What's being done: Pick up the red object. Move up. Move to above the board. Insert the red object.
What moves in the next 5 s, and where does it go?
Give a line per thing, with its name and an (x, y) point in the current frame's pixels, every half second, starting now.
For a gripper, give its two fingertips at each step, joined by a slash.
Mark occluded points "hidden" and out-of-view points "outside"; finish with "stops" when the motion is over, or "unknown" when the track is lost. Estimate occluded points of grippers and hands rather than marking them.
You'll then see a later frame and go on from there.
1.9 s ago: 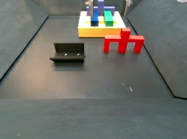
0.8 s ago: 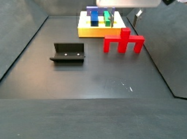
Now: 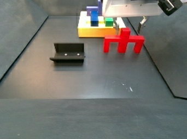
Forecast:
red three-legged block: (124, 41) (127, 40) (128, 40) (129, 39) (131, 35) (132, 29) (140, 2) hidden hidden hidden (100, 1)
gripper: (117, 34)/(138, 33) (117, 36)/(138, 35) (123, 35)/(132, 34) (124, 35)/(133, 34) (124, 34)/(133, 33) (127, 24)/(137, 23) outside outside outside outside outside

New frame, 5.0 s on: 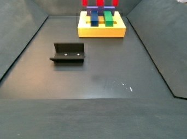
red three-legged block: (100, 1) (101, 4) (102, 6) (103, 6) (102, 6) (101, 6) (102, 6) (102, 10) (102, 11) (102, 12) (102, 13)
gripper: outside outside outside (99, 0)/(107, 0) outside outside outside/(105, 0) (98, 4)/(106, 4) (98, 5)/(106, 5) (97, 7)/(105, 7) (97, 7)/(105, 7)

